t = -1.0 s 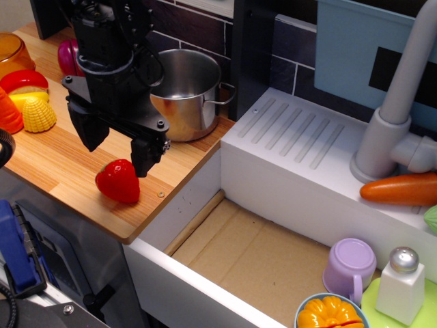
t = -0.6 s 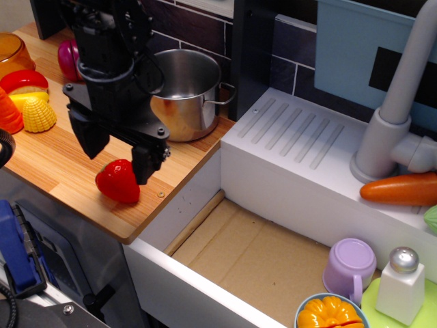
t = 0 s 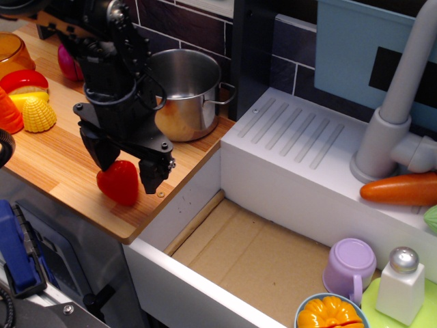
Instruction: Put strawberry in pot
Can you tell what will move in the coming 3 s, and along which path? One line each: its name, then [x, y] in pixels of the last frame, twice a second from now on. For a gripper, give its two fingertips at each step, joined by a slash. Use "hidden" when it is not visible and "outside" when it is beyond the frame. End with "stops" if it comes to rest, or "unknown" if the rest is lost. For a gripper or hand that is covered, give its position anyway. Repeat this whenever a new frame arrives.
red toy strawberry: [118, 182] [122, 196] [119, 199] [114, 170] [130, 96] [155, 82] [182, 91]
black robot gripper: [104, 170]/[150, 193] [105, 191]/[146, 211] [107, 193]/[146, 215] [104, 163]/[140, 187] [125, 90]/[155, 120] [146, 64]/[170, 91] [164, 52]/[183, 74]

